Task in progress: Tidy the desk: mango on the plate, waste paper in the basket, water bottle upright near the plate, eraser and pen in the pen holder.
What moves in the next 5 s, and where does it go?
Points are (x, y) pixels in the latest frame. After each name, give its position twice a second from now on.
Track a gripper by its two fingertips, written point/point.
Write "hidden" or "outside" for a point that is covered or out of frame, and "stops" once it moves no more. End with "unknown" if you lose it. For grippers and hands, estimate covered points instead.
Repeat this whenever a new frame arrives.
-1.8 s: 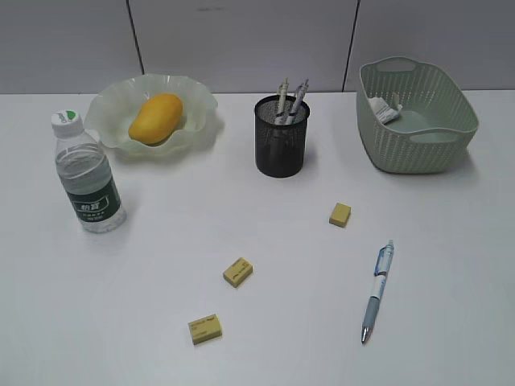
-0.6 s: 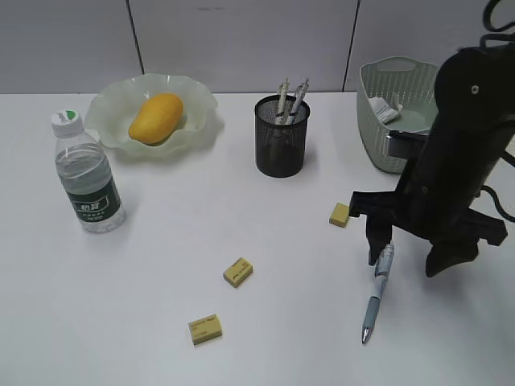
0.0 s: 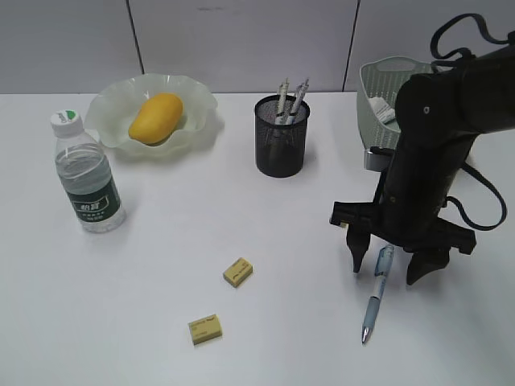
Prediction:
blue and white pen: (377, 292) (377, 292) (372, 291) (366, 291) (368, 300) (364, 240) (353, 123) (328, 59) (297, 48) (285, 65) (276, 105)
robot's right gripper: (360, 266)/(408, 278) (354, 262)/(396, 274) (354, 265)/(394, 276) (363, 265)/(376, 268) (354, 267)/(366, 269) (349, 223)/(361, 222) (347, 92)/(359, 93) (329, 22)/(341, 22) (291, 17)/(302, 15) (279, 42)/(288, 41) (276, 56)/(294, 53)

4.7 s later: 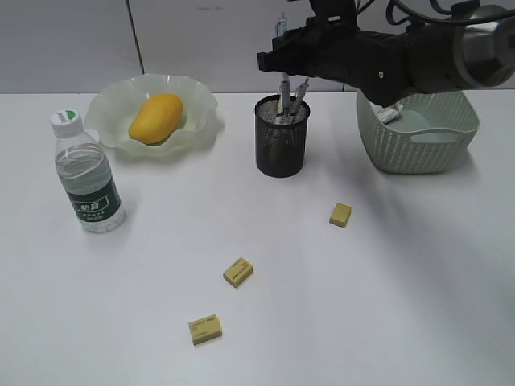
blue and white pen: (284, 76) (270, 126) stops
robot's right gripper: (279, 48)/(289, 46) (274, 63)/(298, 60) (291, 47)/(322, 45) (353, 81)/(376, 78) (421, 65)/(439, 64) (479, 108)/(500, 107) outside outside stops

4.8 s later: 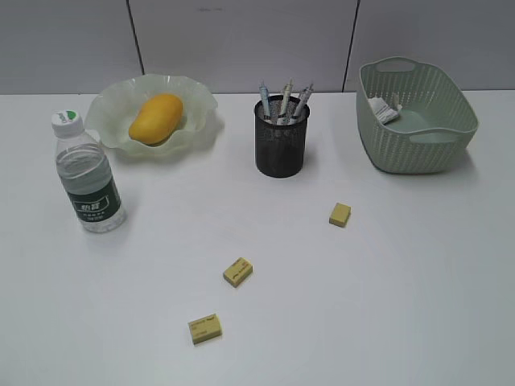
robot's left gripper: outside outside outside outside outside outside outside outside outside outside (89, 233)/(122, 259)

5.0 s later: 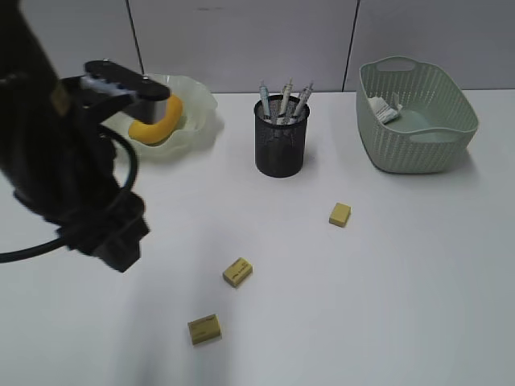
yellow eraser: (237, 272) (237, 272) (237, 272) (237, 272) (237, 272) (246, 250) (257, 225) hidden (293, 41) (292, 70) (291, 96)
robot's left gripper: (89, 233)/(122, 259) (199, 226)/(228, 247) (227, 241)/(252, 261) (224, 253)/(250, 274) (227, 261)/(251, 280) (233, 269)/(245, 279) (236, 256)/(248, 265) (296, 121)/(310, 125) (285, 47)/(298, 49) (285, 72)/(298, 74) (283, 95)/(296, 97)

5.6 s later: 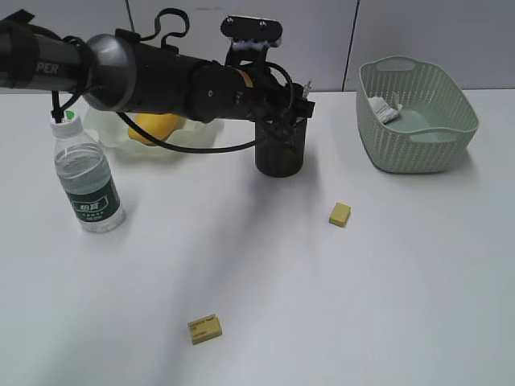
yellow eraser: (290, 125) (289, 158) stops
robot's left gripper: (274, 100)/(304, 106) (261, 60)/(296, 67) (193, 47)/(234, 48) outside/(37, 40) outside outside outside stops

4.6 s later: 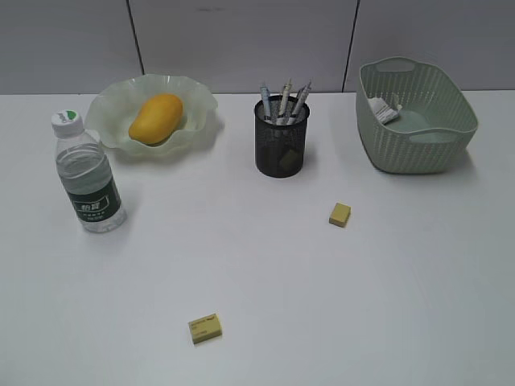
robot's right gripper: outside outside outside outside outside (401, 136)/(456, 141) (337, 163)/(382, 171) (330, 186)/(372, 195) (324, 181)/(363, 191) (315, 208)/(354, 216) (318, 209)/(354, 216)

